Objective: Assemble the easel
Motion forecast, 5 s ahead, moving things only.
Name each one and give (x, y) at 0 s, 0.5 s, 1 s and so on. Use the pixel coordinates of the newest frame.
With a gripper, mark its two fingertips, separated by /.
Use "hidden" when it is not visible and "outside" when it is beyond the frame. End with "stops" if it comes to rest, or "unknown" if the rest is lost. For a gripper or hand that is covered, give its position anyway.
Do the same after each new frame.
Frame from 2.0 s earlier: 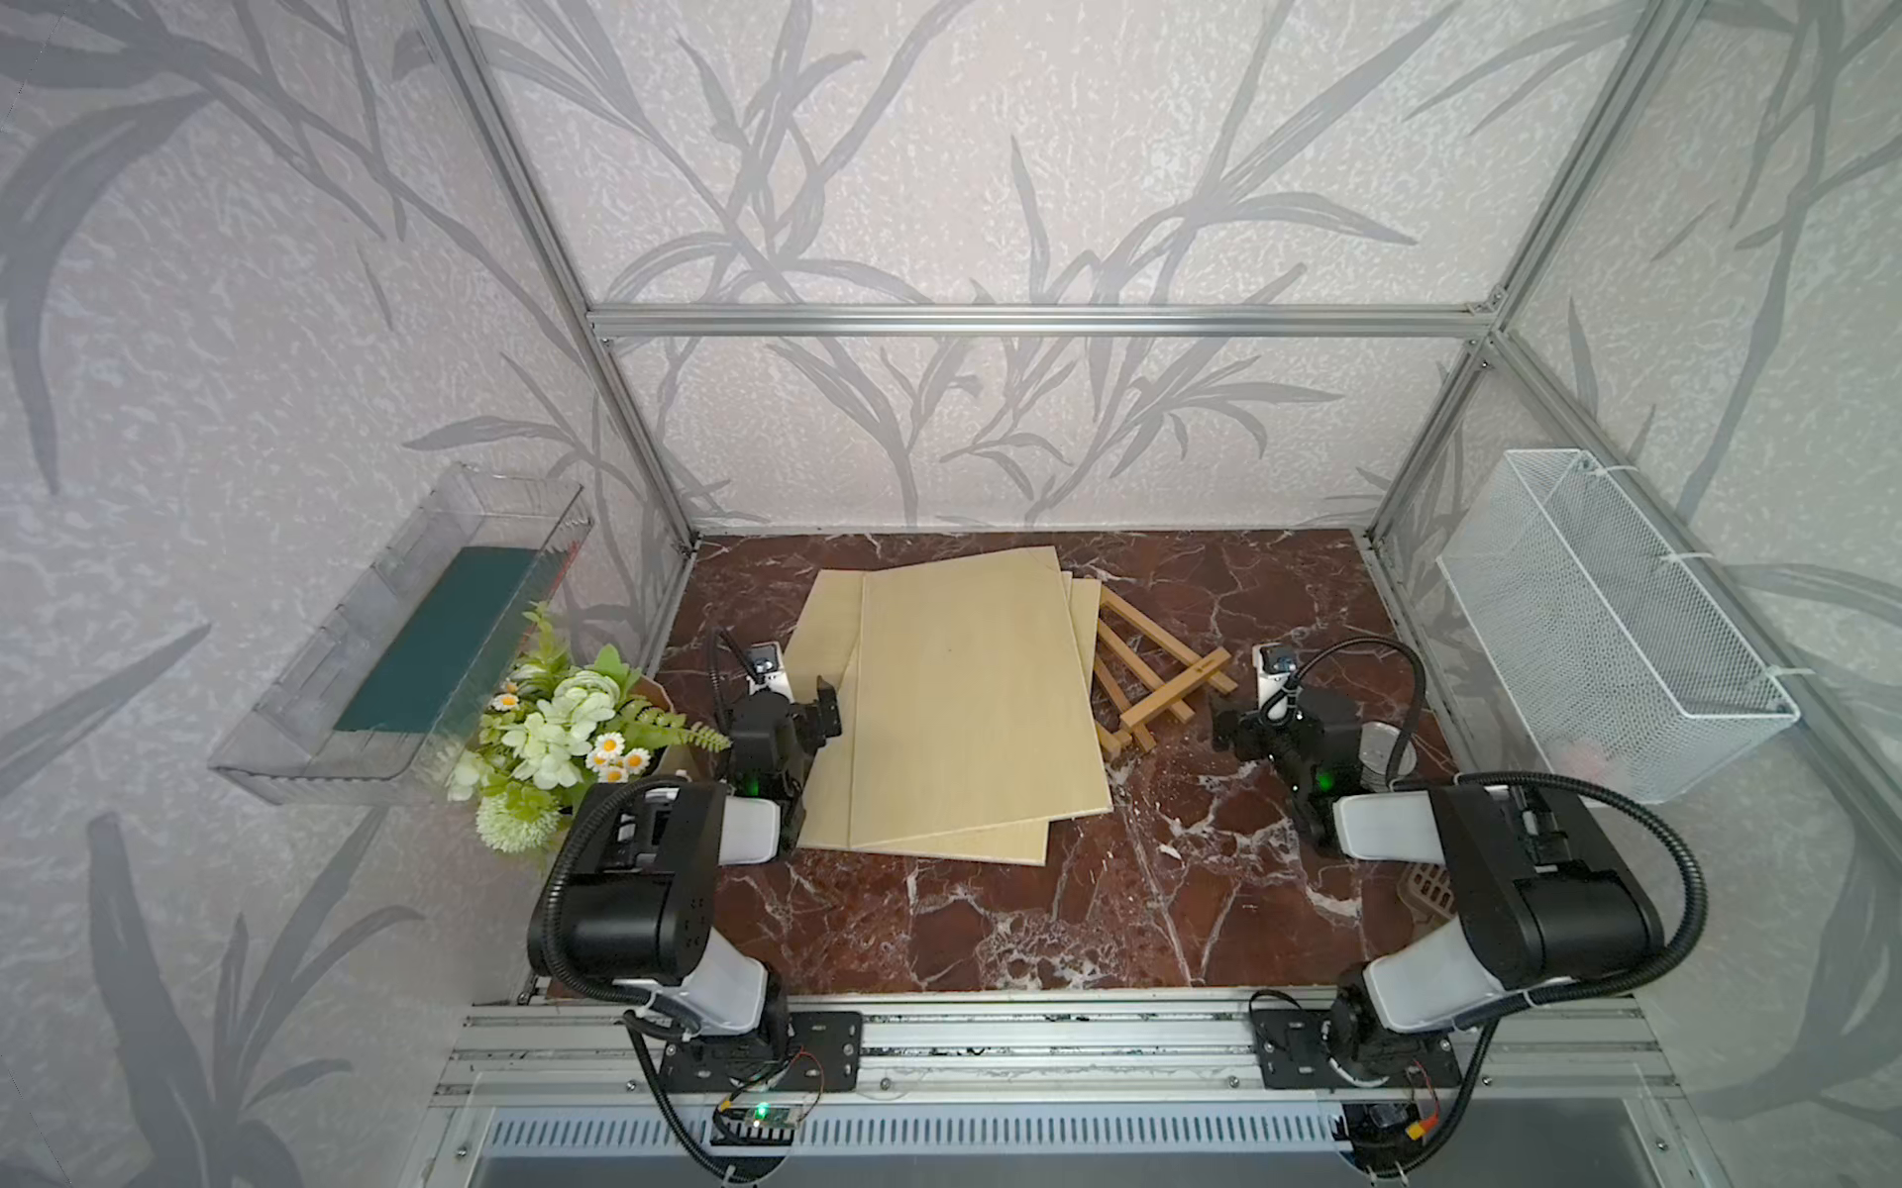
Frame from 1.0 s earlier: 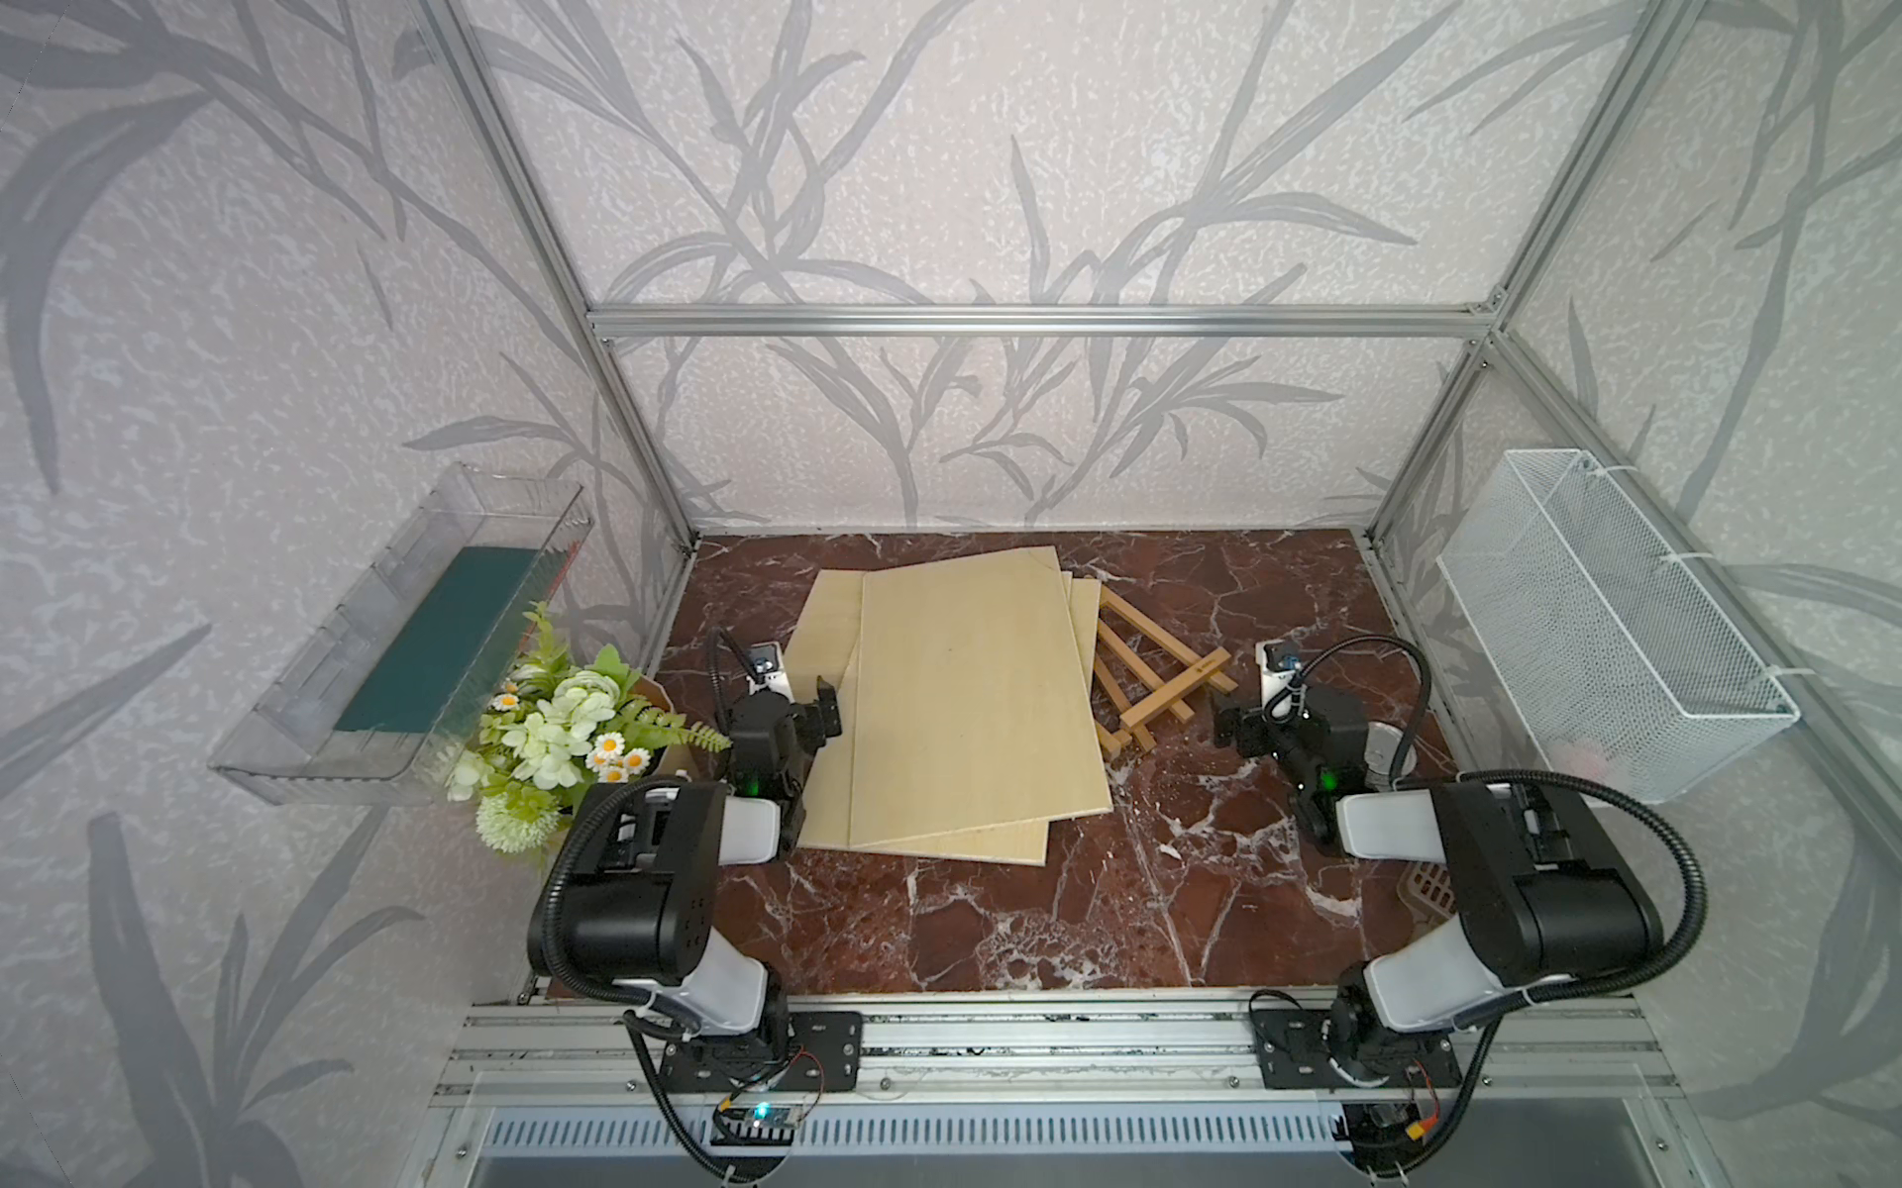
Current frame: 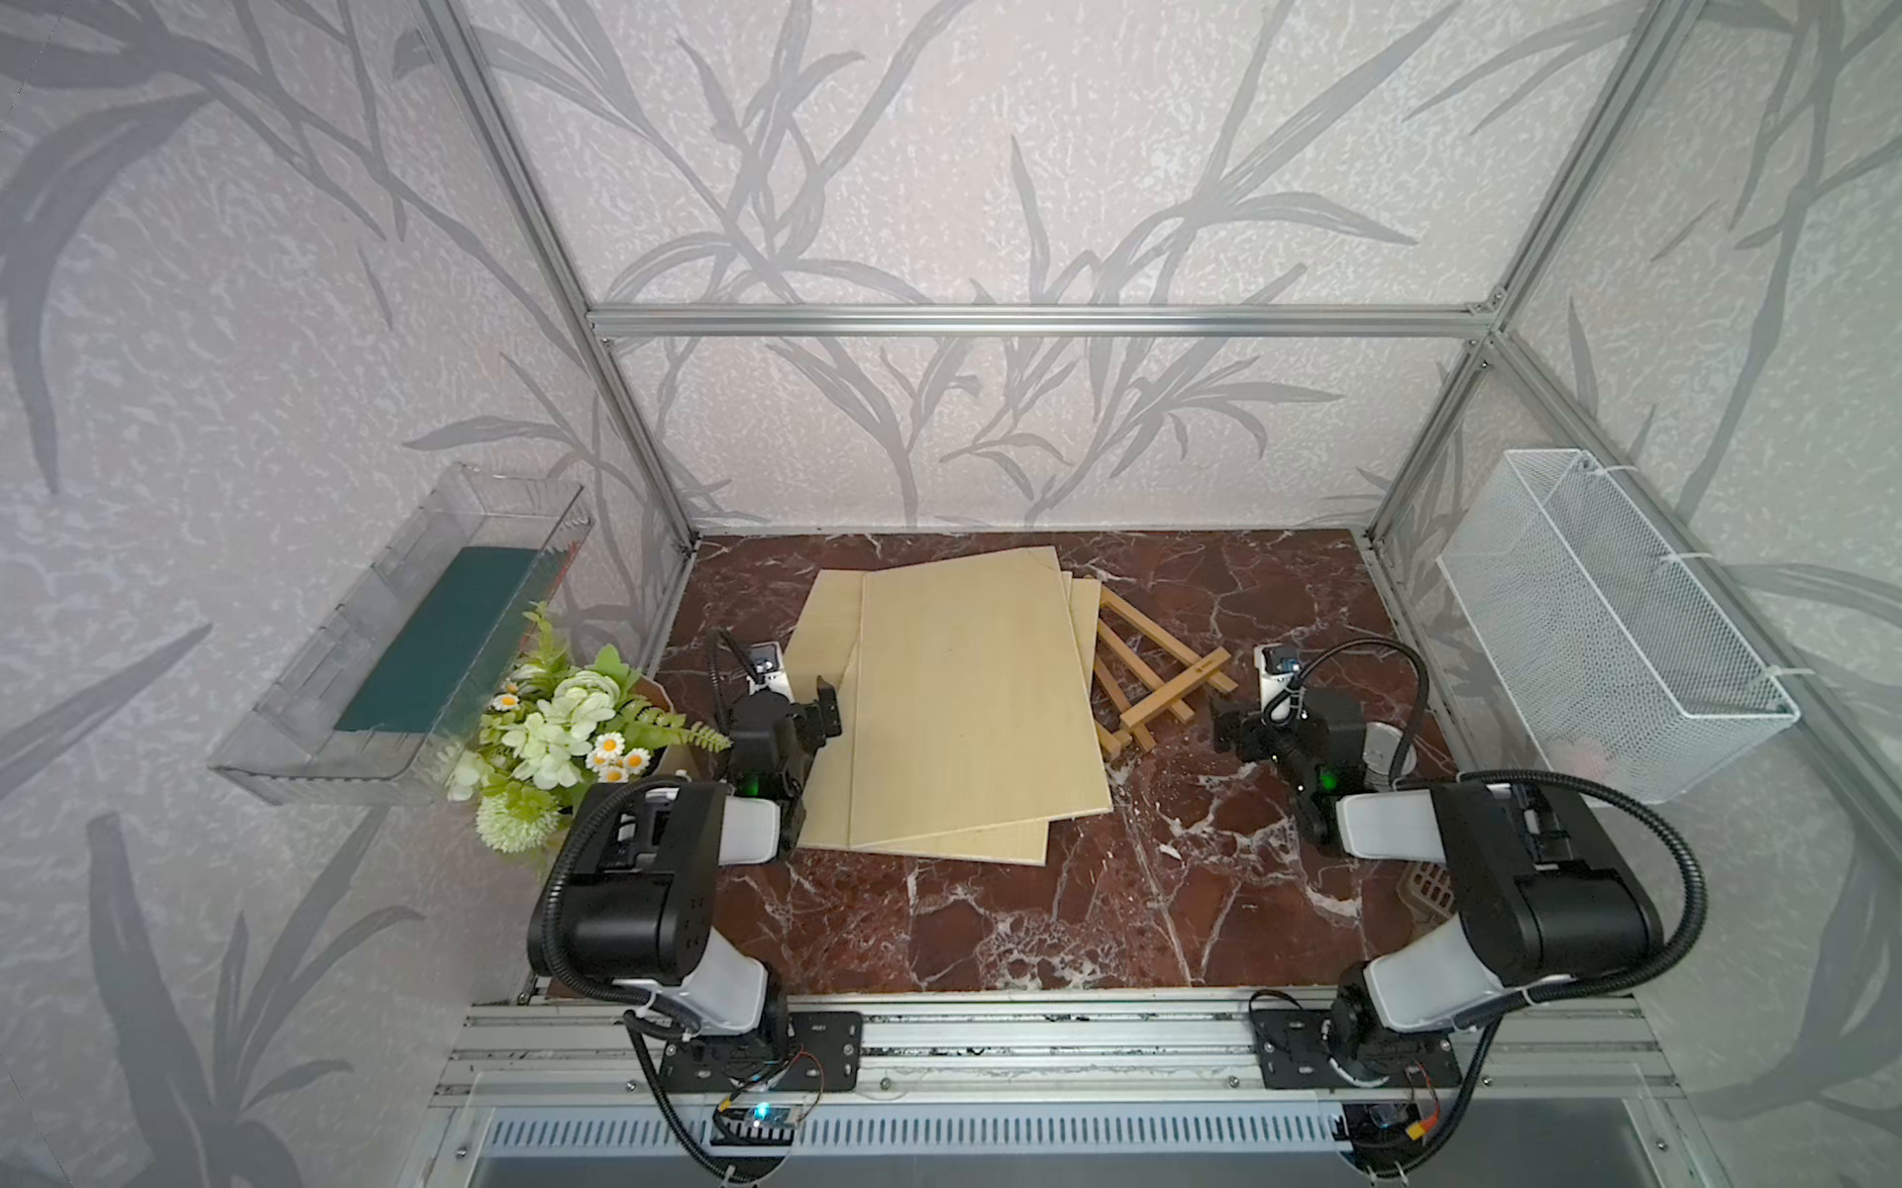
small wooden easel: (1141, 656) (1141, 656) (1141, 656) (1141, 656) (1172, 638) (1210, 614) (1248, 591) (1199, 594) (1179, 606) (1182, 593) (1188, 574)
robot's left gripper: (747, 691)/(819, 681) (747, 691)/(819, 681) (722, 613)/(800, 593) (806, 645)/(884, 636) (818, 650)/(894, 636) (831, 657)/(905, 638) (862, 664)/(933, 644) (1027, 659)/(1088, 666) (1074, 653)/(1127, 668) (1054, 607)/(1105, 612) (923, 650)/(987, 633)
robot's right gripper: (1212, 700)/(1280, 688) (1222, 593)/(1286, 586) (1151, 620)/(1202, 612) (1130, 643)/(1174, 632) (1145, 637)/(1160, 633) (1261, 667)/(1276, 666) (1284, 588)/(1297, 594) (1226, 582)/(1236, 590) (1192, 599)/(1202, 605) (1196, 620)/(1204, 625) (1230, 568)/(1245, 569)

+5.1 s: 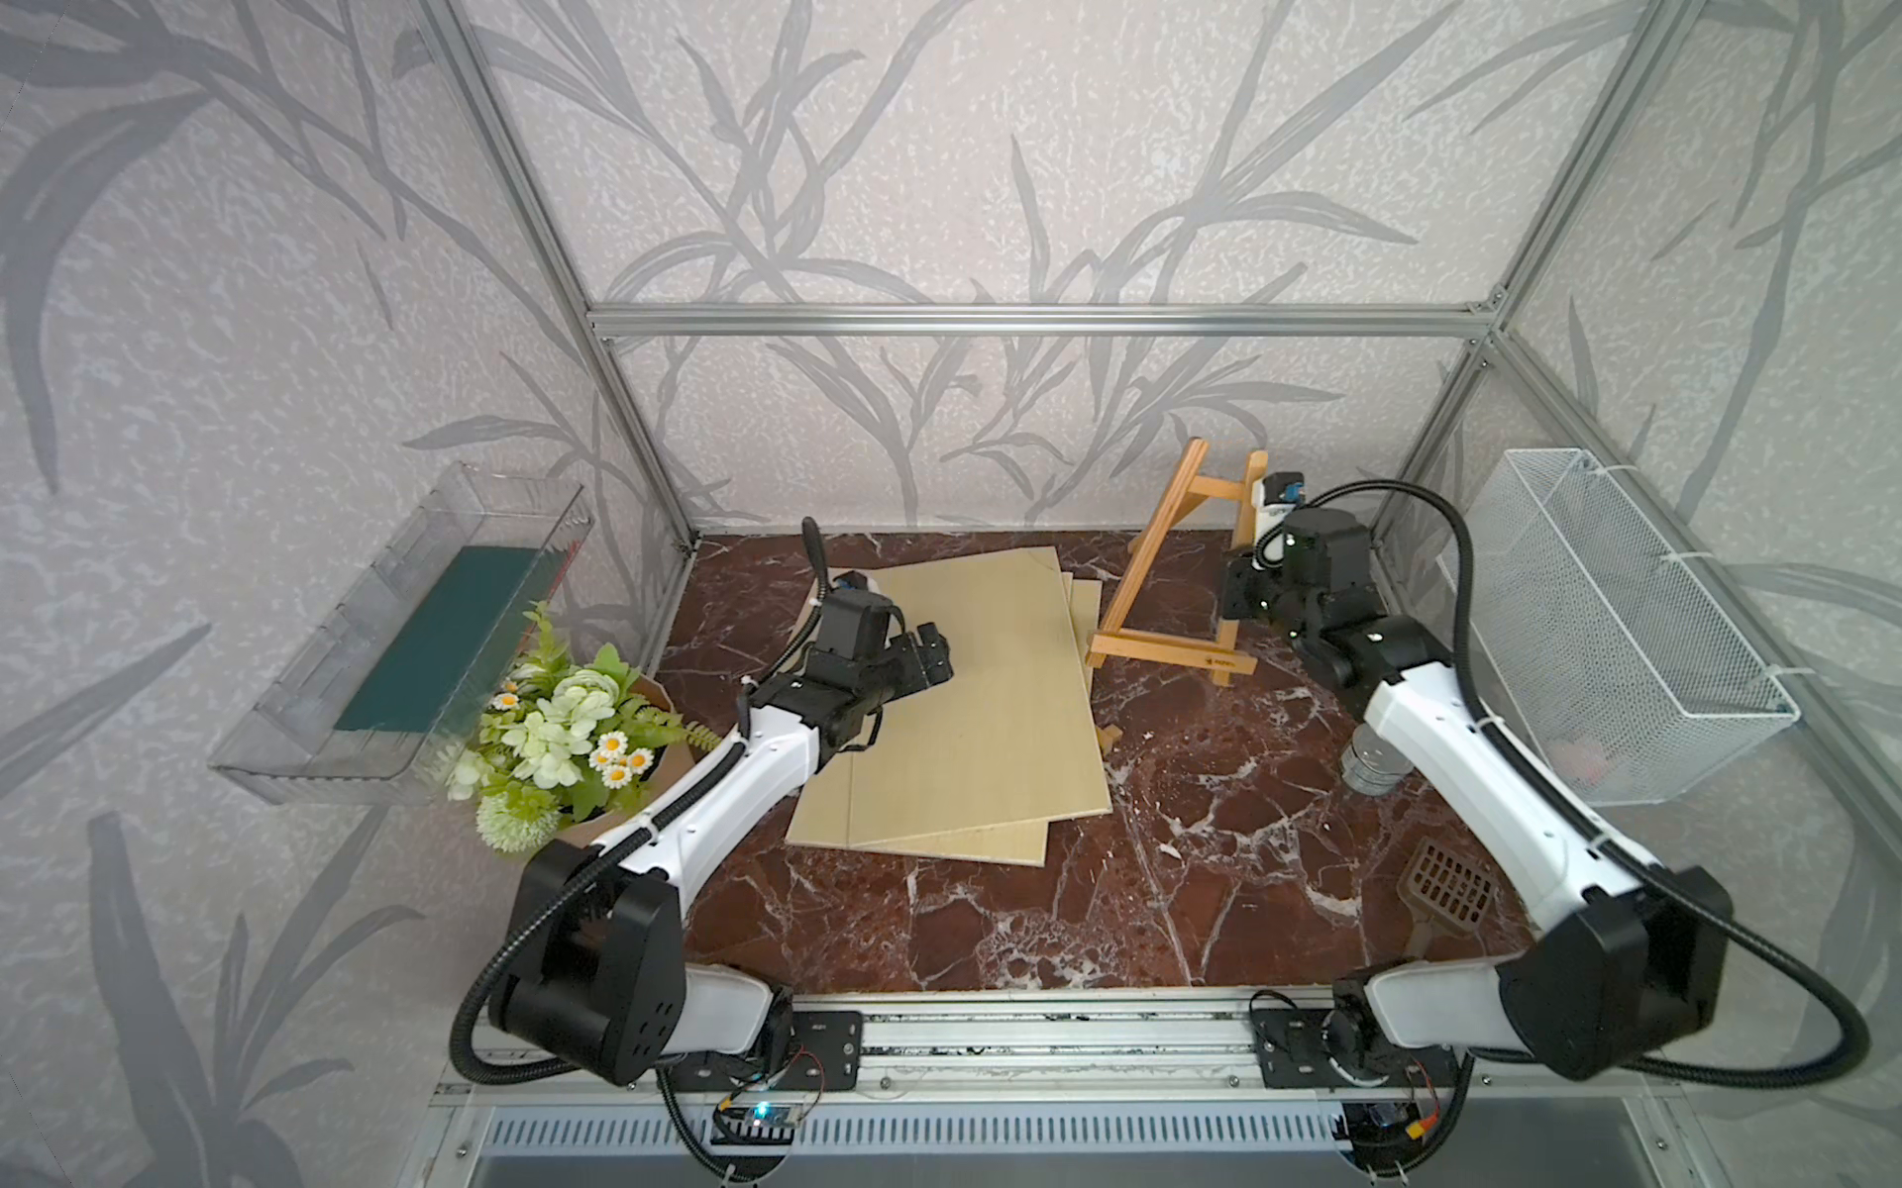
light plywood board: (969, 689) (969, 689) (969, 689) (969, 689) (969, 689) (969, 689) (990, 674) (996, 653) (995, 639) (990, 624) (996, 596)
small wooden easel: (1189, 570) (1209, 581) (1260, 600) stops
robot's left gripper: (885, 669)/(949, 646) (831, 706)/(897, 676) (832, 718)/(897, 687) (830, 728)/(894, 695) (839, 735)/(899, 704) (860, 730)/(912, 705) (885, 718)/(929, 702) (893, 705)/(935, 690) (914, 671)/(953, 656) (916, 657)/(953, 639) (891, 669)/(932, 650)
robot's right gripper: (1228, 558)/(1245, 558) (1240, 556)/(1254, 556) (1295, 604)/(1310, 612) (1277, 649)/(1341, 686) (1162, 668)/(1230, 685) (1065, 718)/(1110, 730) (1059, 702)/(1091, 716) (1067, 664)/(1089, 676) (1057, 649)/(1074, 661) (1049, 639)/(1054, 643) (1069, 591)/(1075, 591)

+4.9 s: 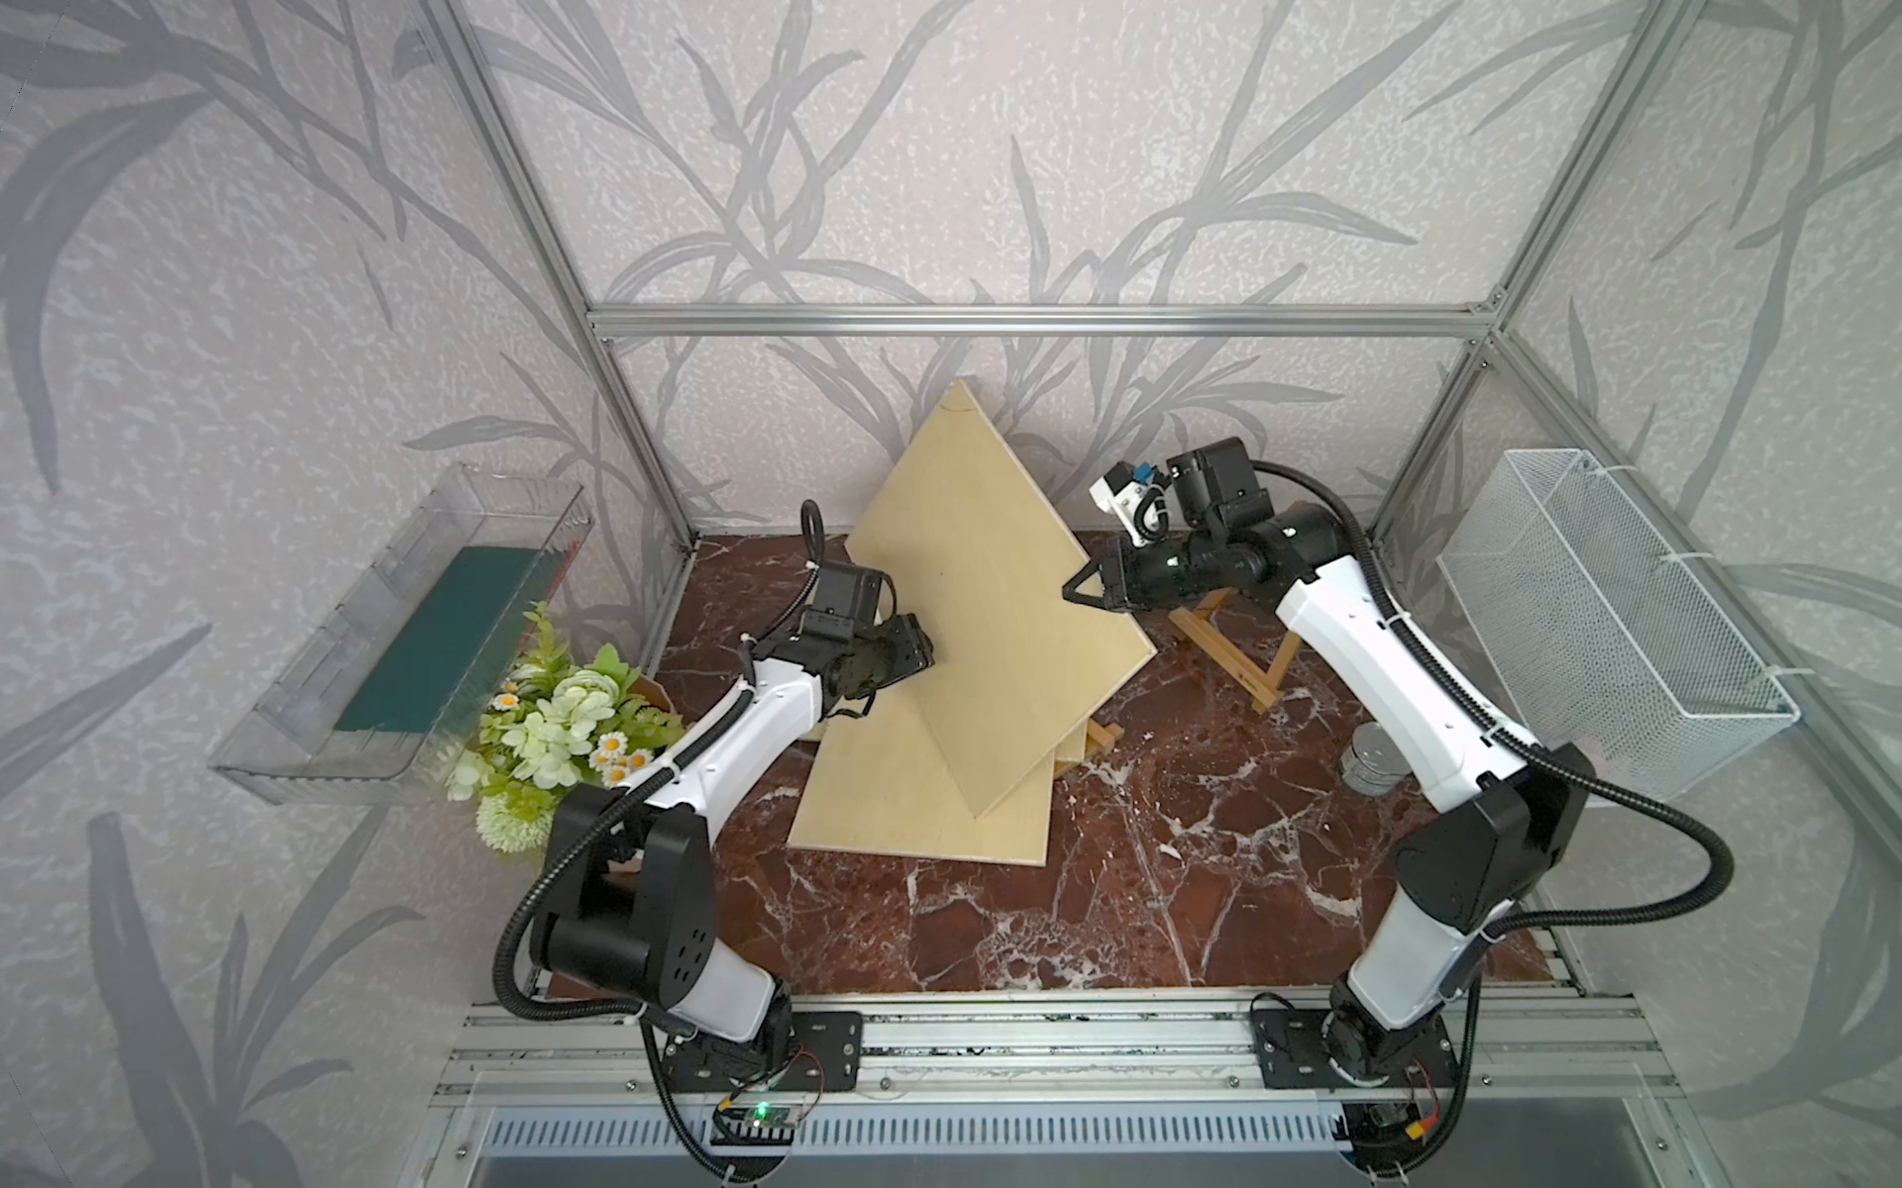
light plywood board: (990, 600) (1022, 579) (1139, 541) (1214, 536) (1262, 552) (1274, 565) (1278, 570) (1296, 567) (1326, 567) stops
robot's left gripper: (893, 665)/(933, 646) (892, 684)/(933, 664) (901, 687)/(941, 669) (908, 699)/(949, 681) (909, 704)/(950, 686) (910, 698)/(951, 681) (919, 694)/(960, 678) (920, 687)/(968, 668) (914, 686)/(968, 665) (870, 708)/(923, 680) (781, 780)/(836, 740)
robot's right gripper: (1062, 594)/(1068, 595) (1109, 585)/(1114, 583) (1224, 553)/(1231, 550) (1298, 563)/(1305, 558) (1328, 550)/(1335, 544) (1342, 576)/(1349, 572) (1344, 578)/(1350, 574) (1337, 559)/(1380, 532) (1319, 524)/(1393, 484) (1183, 574)/(1257, 543) (1050, 707)/(1109, 691)

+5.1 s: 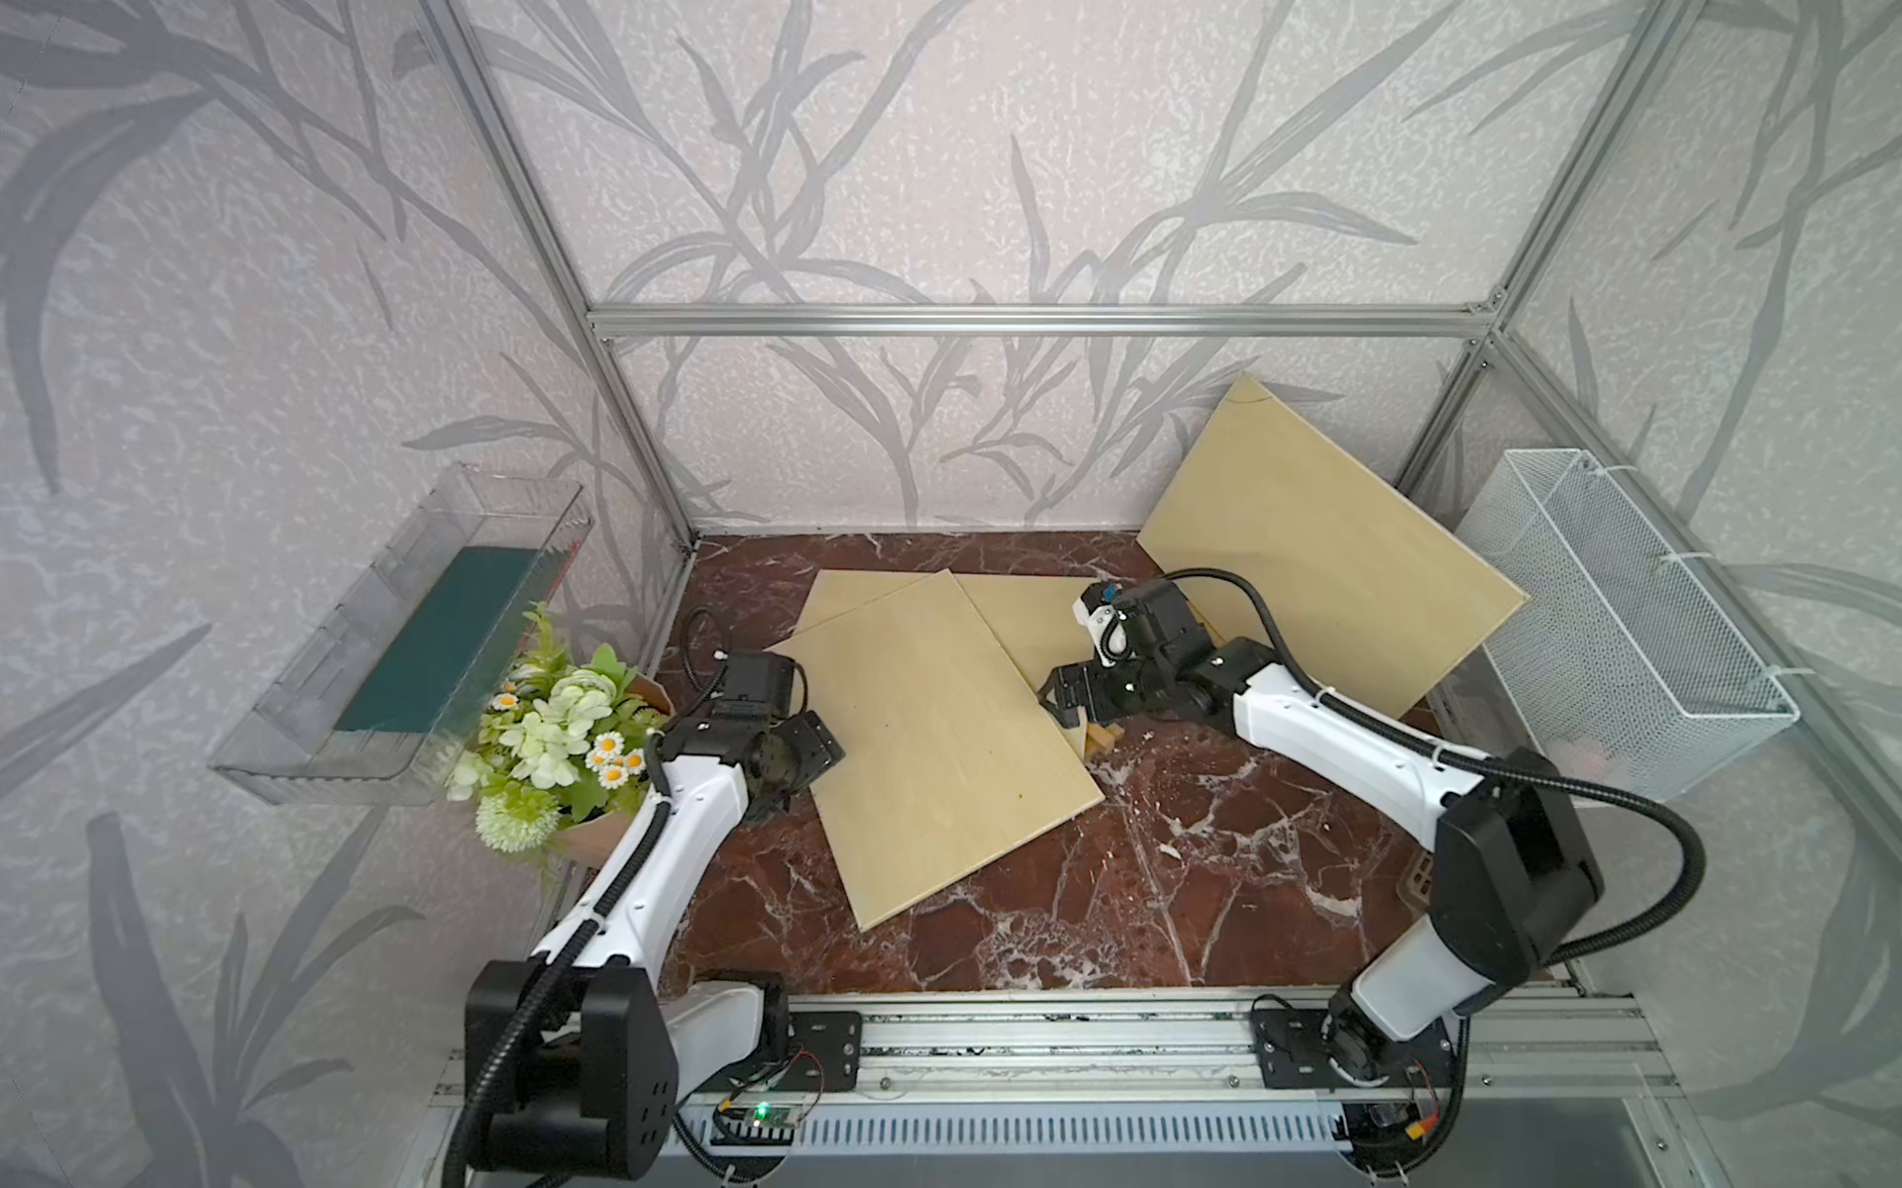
light plywood board: (924, 737) (924, 737) (906, 734) (886, 731) (899, 721) (913, 712) (923, 701) (917, 689) (910, 676) stops
light plywood board: (936, 659) (936, 659) (903, 656) (877, 656) (881, 650) (885, 644) (888, 637) (885, 628) stops
small wooden easel: (1022, 737) (1022, 737) (1022, 740) (1007, 745) (1043, 742) (1078, 739) (1103, 737) (1089, 739) (1075, 741) (1094, 747) (1149, 737)
robot's left gripper: (773, 794)/(827, 752) (786, 813)/(836, 767) (762, 806)/(815, 762) (754, 789)/(808, 750) (752, 780)/(806, 743) (752, 780)/(806, 742) (752, 781)/(806, 743) (755, 782)/(808, 745) (759, 774)/(812, 736) (778, 741)/(828, 703) (790, 734)/(837, 697)
robot's right gripper: (1042, 699)/(1102, 685) (1055, 673)/(1113, 678) (990, 673)/(1039, 683) (1008, 678)/(1061, 674) (1036, 718)/(1078, 709) (1068, 744)/(1107, 737) (1162, 722)/(1213, 723) (1150, 714)/(1198, 713) (1132, 721)/(1148, 718) (1115, 733)/(1130, 729) (1226, 753)/(1243, 749)

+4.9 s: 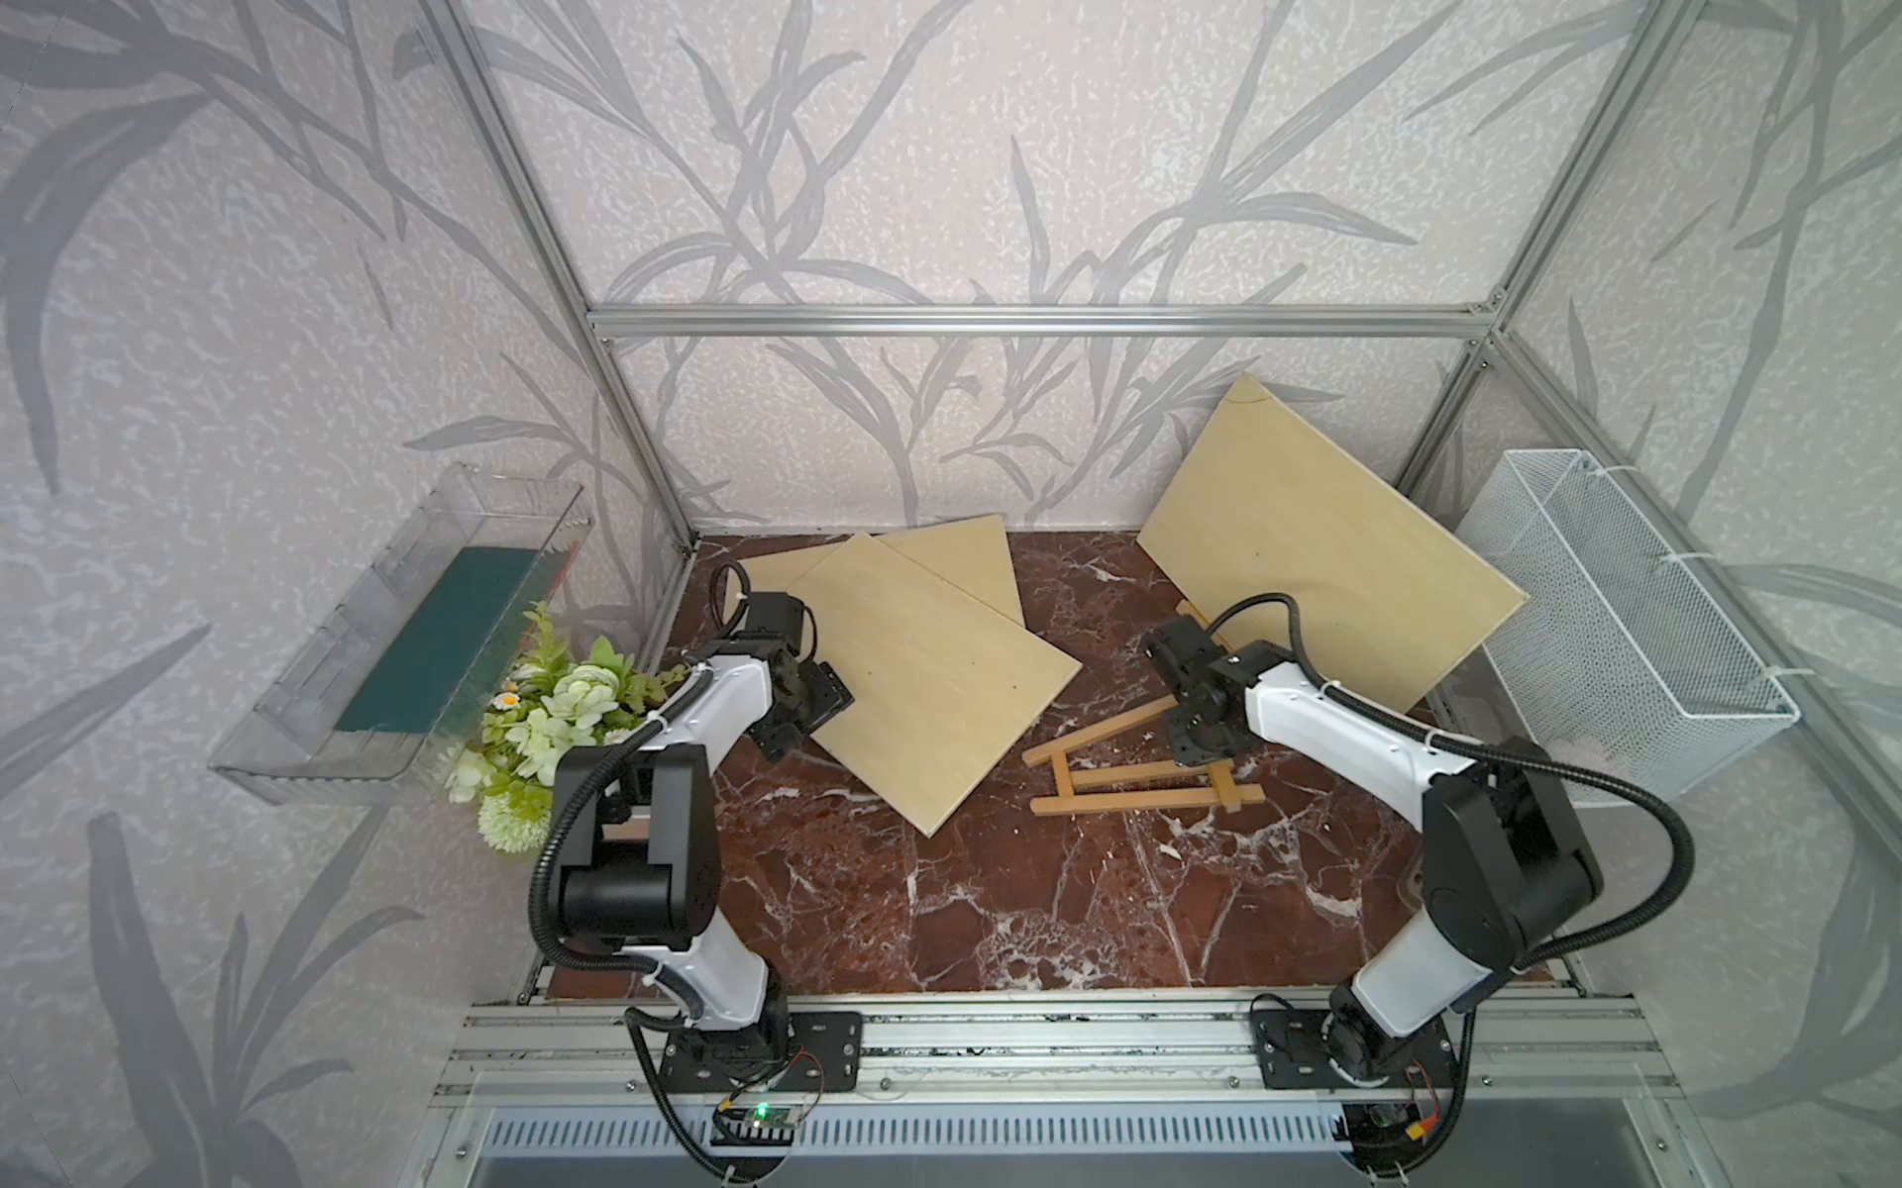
small wooden easel: (1147, 757) (1157, 653) (1109, 649) (1106, 753) (1088, 773) (1070, 764) (1075, 750) (1110, 736) stops
robot's left gripper: (790, 741)/(837, 704) (806, 710)/(855, 677) (825, 677)/(875, 649) (823, 676)/(875, 650) (826, 677)/(880, 654) (815, 727)/(867, 697) (825, 774)/(865, 731) (831, 771)/(869, 727) (836, 772)/(870, 731) (844, 762)/(868, 725) (851, 749)/(865, 727)
robot's right gripper: (1202, 745)/(1219, 741) (1239, 667)/(1256, 669) (1145, 650)/(1156, 656) (1151, 803)/(1161, 811) (1134, 798)/(1142, 804) (1110, 783)/(1118, 787) (1103, 761)/(1112, 766) (1141, 746)/(1187, 760) (1169, 706)/(1222, 720) (1156, 708)/(1205, 720) (1137, 704)/(1183, 711)

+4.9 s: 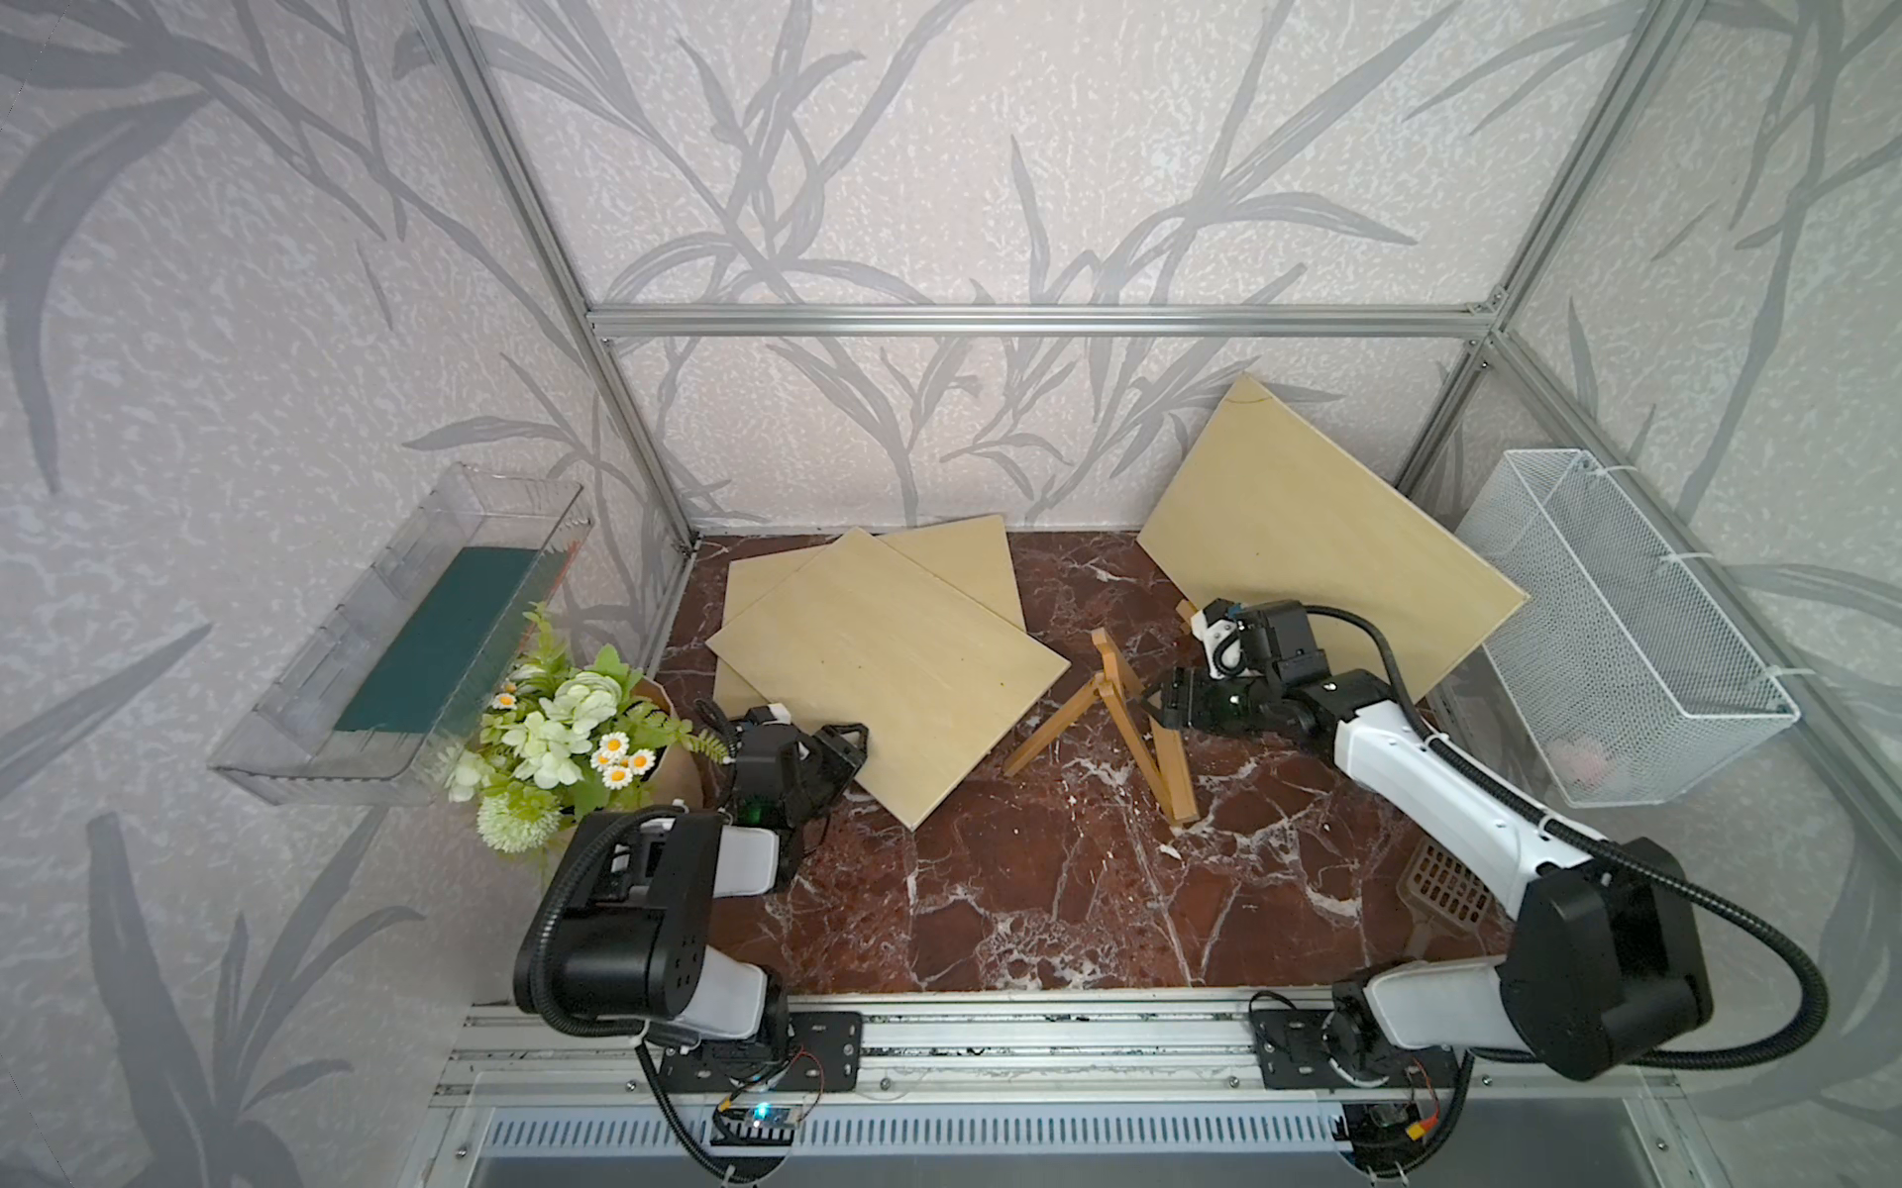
light plywood board: (889, 662) (892, 639) (887, 613) (900, 594) (894, 579) (869, 482) (936, 410) (1047, 510) (1117, 557) (1108, 592) (1095, 653)
robot's left gripper: (848, 752)/(864, 729) (865, 706)/(866, 704) (867, 672)/(868, 668) (858, 622)/(861, 619) (837, 583)/(841, 580) (808, 503)/(813, 500) (832, 436)/(834, 433) (965, 521)/(969, 518) (1073, 551)/(1079, 550) (1076, 583)/(1082, 582) (1060, 651)/(1066, 650)
robot's right gripper: (1141, 702)/(1187, 710) (1130, 717)/(1176, 721) (1127, 680)/(1174, 680) (1130, 649)/(1179, 645) (1142, 620)/(1196, 612) (1162, 591)/(1223, 580) (1193, 575)/(1259, 569) (1286, 542)/(1363, 547) (1295, 553)/(1375, 556) (1277, 581)/(1353, 582) (1278, 584)/(1355, 585)

